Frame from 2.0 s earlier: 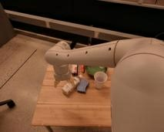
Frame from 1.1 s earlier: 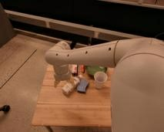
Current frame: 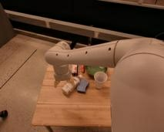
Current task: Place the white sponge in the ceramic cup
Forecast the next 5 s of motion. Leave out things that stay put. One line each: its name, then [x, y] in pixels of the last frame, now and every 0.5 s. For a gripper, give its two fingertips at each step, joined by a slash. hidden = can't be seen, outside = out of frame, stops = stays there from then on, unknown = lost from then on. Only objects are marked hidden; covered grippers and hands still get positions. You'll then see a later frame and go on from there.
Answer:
robot's right gripper: [57, 87]/[73, 86] [60, 79]/[75, 76] [67, 71]/[81, 68] [71, 80]/[85, 78] [73, 87]/[87, 85] [74, 90]/[88, 88] [74, 89]/[87, 87] [76, 88]/[88, 86] [79, 86]/[91, 85] [79, 85]/[91, 83] [76, 85]/[88, 84]

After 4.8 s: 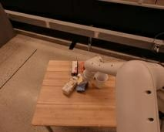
blue-grey sponge: [82, 86] [80, 85] [80, 84] [78, 77] [81, 65] [90, 64] [102, 64] [105, 65] [101, 68] [100, 71] [100, 73]
robot's right gripper: [78, 85]/[89, 84] [78, 85]/[84, 84] [80, 83]/[81, 83] [73, 76]/[74, 75] [77, 62]/[78, 61] [90, 60]/[91, 59] [99, 59]/[100, 59] [106, 62]/[107, 62] [100, 63]/[101, 63] [98, 67]/[99, 67] [95, 70]/[104, 69]

